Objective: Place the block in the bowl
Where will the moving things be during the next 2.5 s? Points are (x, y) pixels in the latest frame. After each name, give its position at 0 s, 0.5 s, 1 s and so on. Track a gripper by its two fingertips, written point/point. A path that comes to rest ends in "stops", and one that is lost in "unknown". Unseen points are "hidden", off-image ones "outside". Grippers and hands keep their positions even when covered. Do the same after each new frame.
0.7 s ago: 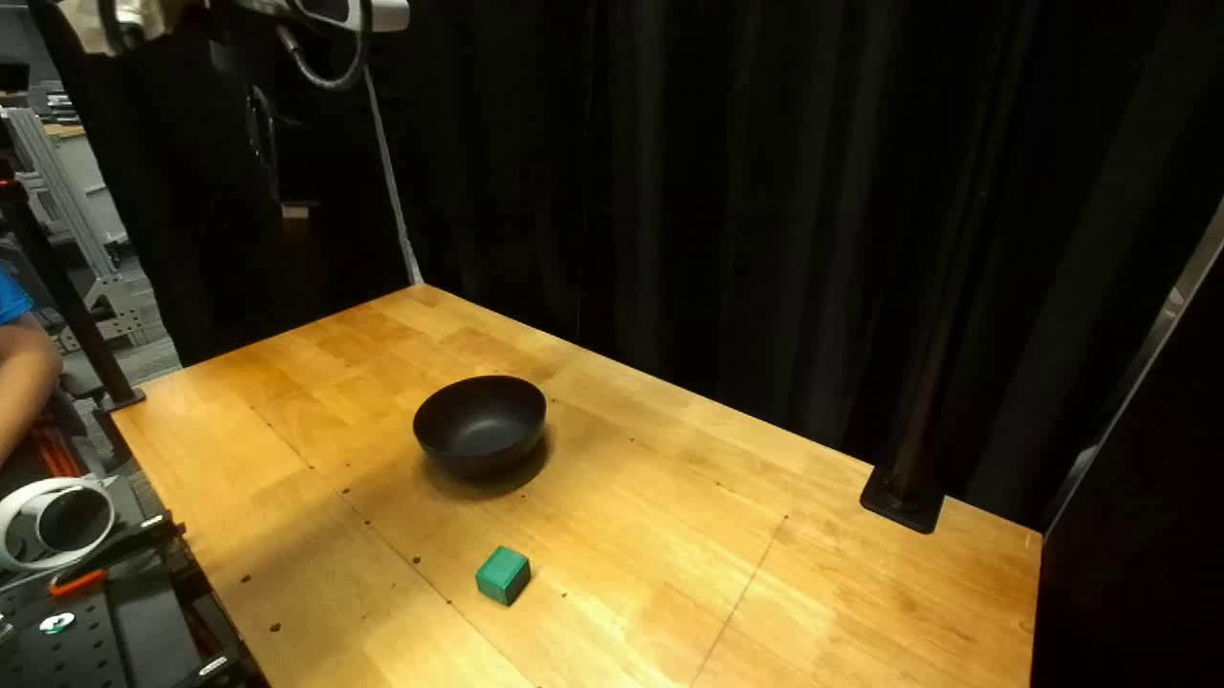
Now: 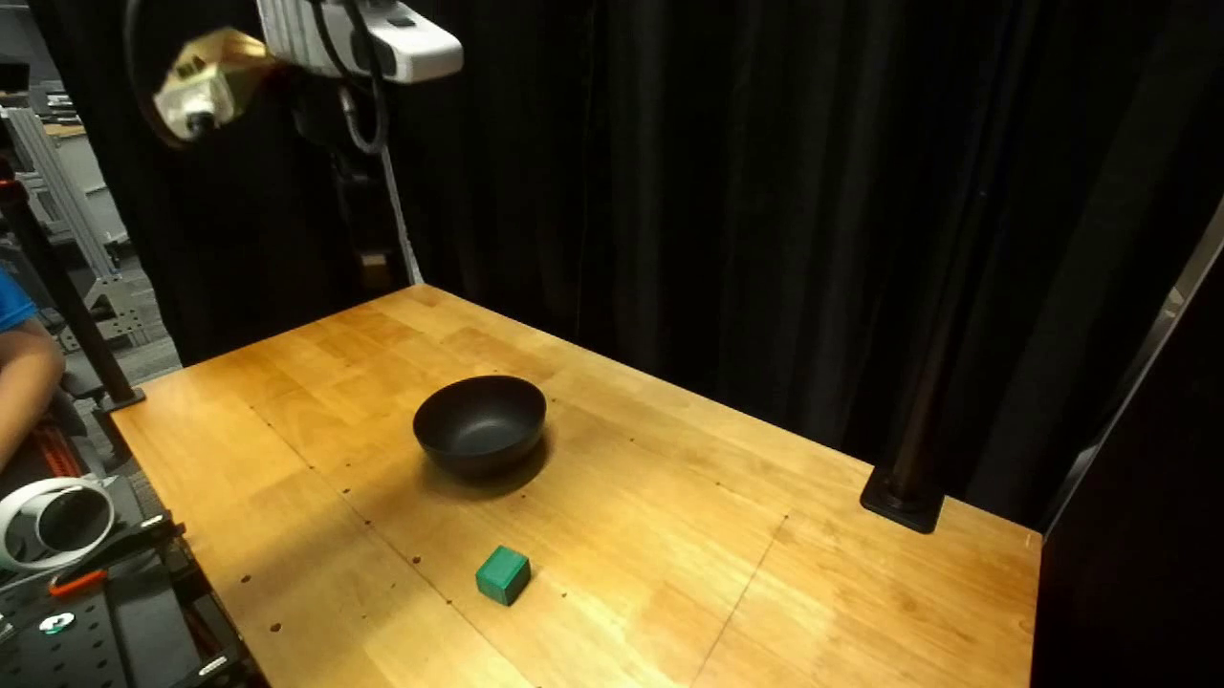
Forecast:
green block: (503, 575) (503, 575) (503, 575) (503, 575) (503, 575) (491, 442)
gripper: (376, 282)/(366, 237) (473, 484)/(487, 419) (442, 616)/(482, 543) (494, 595)/(531, 528) (503, 593)/(524, 559) (503, 477)/(523, 446)

